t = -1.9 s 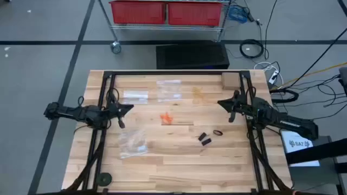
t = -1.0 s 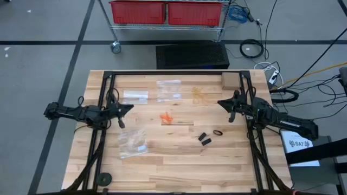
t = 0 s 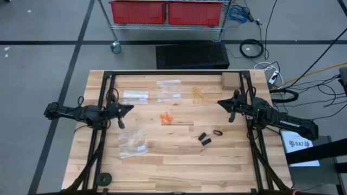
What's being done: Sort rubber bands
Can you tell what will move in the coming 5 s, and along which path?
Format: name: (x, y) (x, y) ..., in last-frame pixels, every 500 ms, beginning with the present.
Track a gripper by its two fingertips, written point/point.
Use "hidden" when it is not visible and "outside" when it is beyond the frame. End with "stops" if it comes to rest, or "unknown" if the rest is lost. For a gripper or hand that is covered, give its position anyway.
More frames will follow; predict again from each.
small clear zip bag: (136, 97) (136, 97) (136, 97) (136, 97) hidden hidden hidden (158, 98) (164, 99) (169, 99) (171, 99)
robot's left gripper: (135, 107)/(135, 108) (141, 121)/(141, 121) (147, 121)/(147, 121) (139, 105)/(140, 108) (138, 101)/(139, 105) (139, 105)/(139, 105) (151, 100)/(151, 100) (157, 100)/(157, 100) (161, 102)/(161, 102) stops
robot's right gripper: (217, 102)/(217, 102) (217, 101)/(217, 101) (218, 101)/(218, 101) (218, 101)/(218, 101) (218, 101)/(218, 101) (218, 101)/(218, 101) (219, 100)/(219, 100) (217, 102)/(217, 102) (206, 100)/(207, 97) (180, 102)/(180, 98) (169, 104)/(169, 99)

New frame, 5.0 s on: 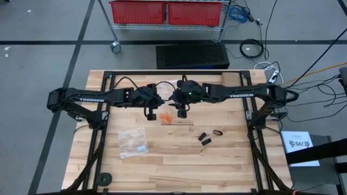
robot's left gripper: (163, 103)/(163, 103) (163, 102)/(163, 102) (161, 92)/(161, 96) (157, 88)/(157, 92) (154, 91)/(154, 94) (157, 90)/(156, 93) (157, 94)/(156, 98) (156, 97)/(155, 100) (158, 95)/(157, 98) (159, 95)/(159, 96) (161, 103)/(161, 103)
robot's right gripper: (169, 104)/(169, 99) (170, 103)/(170, 102) (176, 100)/(176, 100) (186, 97)/(186, 97) (185, 94)/(185, 94) (184, 94)/(184, 94) (184, 94)/(184, 94) (184, 93)/(184, 93) (184, 93)/(184, 93) (185, 94)/(185, 94) (182, 102)/(183, 97)

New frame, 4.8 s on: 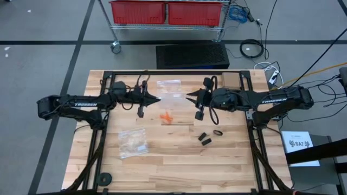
robot's right gripper: (186, 98)/(187, 94) (170, 104)/(171, 99) (160, 107)/(160, 102) (161, 103)/(161, 102) (170, 103)/(170, 103) (181, 107)/(181, 106) (187, 108)/(187, 105) (174, 104)/(174, 103) (171, 104)/(171, 104) (171, 100)/(171, 100) (171, 103)/(171, 103)

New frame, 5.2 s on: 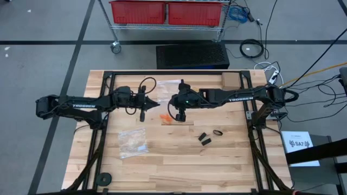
small clear zip bag: (171, 108) (171, 108) (171, 107) (170, 108) (171, 110) (174, 111) (176, 110) (177, 109) (178, 108) (182, 109) (181, 111)
robot's left gripper: (160, 105)/(160, 105) (160, 105)/(160, 105) (160, 105)/(160, 105) (160, 105)/(160, 105) (160, 109)/(160, 109) (164, 110)/(164, 110) (165, 108)/(165, 108) (167, 106)/(167, 106) (167, 105)/(167, 105) (171, 107)/(171, 107) (170, 108)/(170, 108)
robot's right gripper: (171, 103)/(171, 103) (171, 104)/(171, 104) (169, 104)/(169, 104) (166, 107)/(166, 107) (167, 107)/(167, 107) (165, 113)/(165, 111) (168, 109)/(168, 108) (165, 108)/(165, 108) (168, 112)/(169, 105) (175, 110)/(176, 102) (190, 102)/(192, 95)

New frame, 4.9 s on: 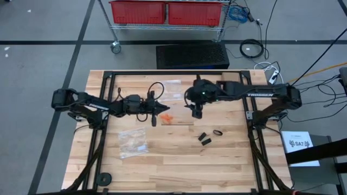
tan rubber band: hidden (197, 92) (197, 92) (197, 92) (197, 93) (197, 95) (197, 96) (195, 100) (194, 101) (197, 97) (198, 97)
robot's left gripper: (170, 108)/(170, 108) (165, 108)/(165, 108) stops
robot's right gripper: (186, 105)/(187, 97) (200, 100)/(202, 94) (201, 101)/(204, 96) (201, 99)/(202, 97) (202, 95)/(202, 95) (204, 88)/(204, 88) (207, 88)/(207, 88) (209, 96)/(211, 92) (205, 101)/(207, 96) stops

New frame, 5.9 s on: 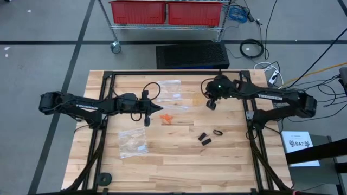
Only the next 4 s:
robot's right gripper: (205, 93)/(205, 93) (204, 96)/(204, 96) (209, 102)/(209, 102) (213, 94)/(215, 92) (207, 104)/(208, 98) (204, 104)/(204, 102) (204, 102)/(204, 102) (201, 89)/(201, 89) (206, 80)/(206, 80)

